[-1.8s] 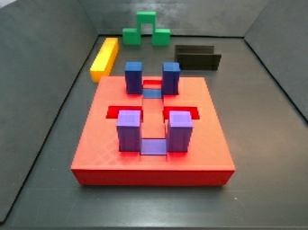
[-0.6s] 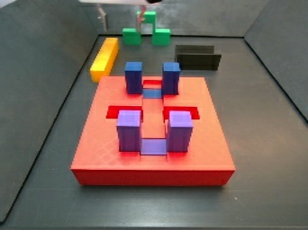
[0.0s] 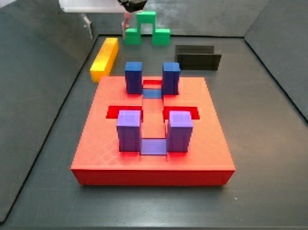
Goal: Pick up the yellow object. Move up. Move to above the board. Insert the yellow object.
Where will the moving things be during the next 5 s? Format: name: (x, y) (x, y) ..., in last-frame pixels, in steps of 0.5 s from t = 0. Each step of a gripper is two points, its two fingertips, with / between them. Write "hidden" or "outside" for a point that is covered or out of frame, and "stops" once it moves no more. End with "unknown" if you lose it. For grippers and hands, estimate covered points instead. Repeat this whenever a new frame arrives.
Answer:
yellow bar: (105, 59) (105, 59) (105, 59) (105, 59) (105, 59) (104, 59) (104, 59) (104, 59) (104, 59) (103, 51) (93, 22)
gripper: (123, 37)/(93, 37) (123, 47)/(94, 46) (122, 53)/(94, 52) (118, 57)/(91, 55) (118, 58)/(91, 55) (118, 59)/(91, 56) (110, 58)/(98, 57) (111, 58)/(98, 56) (112, 58)/(100, 57) (112, 55)/(100, 54) (107, 25)/(93, 24)

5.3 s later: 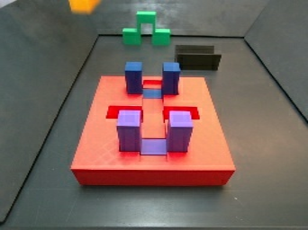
yellow bar: (87, 1) hidden hidden hidden hidden hidden (187, 19) (176, 43) (165, 67) (161, 81) (157, 86)
gripper: outside outside outside outside outside outside (195, 6)/(166, 7) (175, 52)/(148, 51) (171, 71)/(147, 70) (169, 77)/(145, 76) (168, 79)/(144, 79)

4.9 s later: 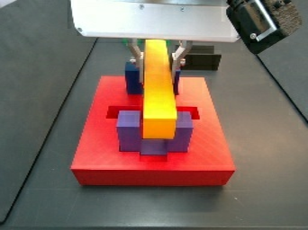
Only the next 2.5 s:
yellow bar: (158, 85) (154, 90) (153, 95) (156, 103) (157, 111) (156, 114)
gripper: (168, 79)/(144, 79) (164, 83)/(141, 82) (162, 88)/(139, 86) (166, 97)/(144, 96) (165, 106)/(144, 104) (164, 110)/(144, 108)

